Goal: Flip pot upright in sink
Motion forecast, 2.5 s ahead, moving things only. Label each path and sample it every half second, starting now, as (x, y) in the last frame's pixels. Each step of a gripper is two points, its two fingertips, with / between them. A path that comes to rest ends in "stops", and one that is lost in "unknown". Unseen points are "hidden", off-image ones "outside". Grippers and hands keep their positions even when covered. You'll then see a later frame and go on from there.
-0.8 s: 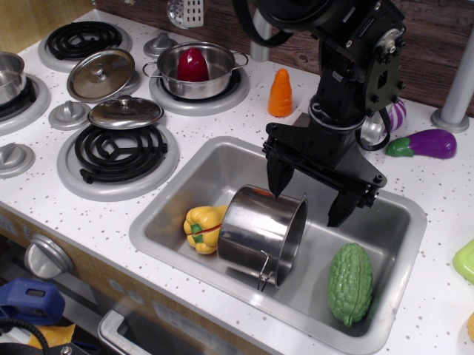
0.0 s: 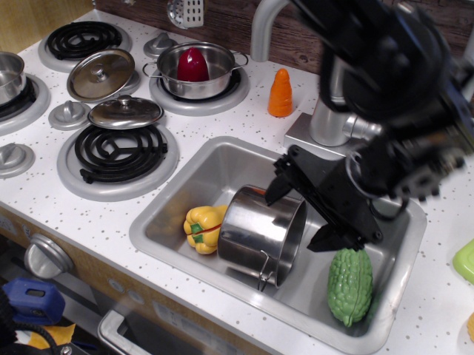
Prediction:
stainless steel pot: (262, 235) (262, 235) (260, 236) (256, 230) (275, 233) (283, 238)
black robot gripper: (267, 204)/(310, 249) (263, 207)/(297, 252) (246, 199)/(277, 241) (234, 198)/(262, 222) (237, 209)/(254, 217) (242, 211)/(257, 219)

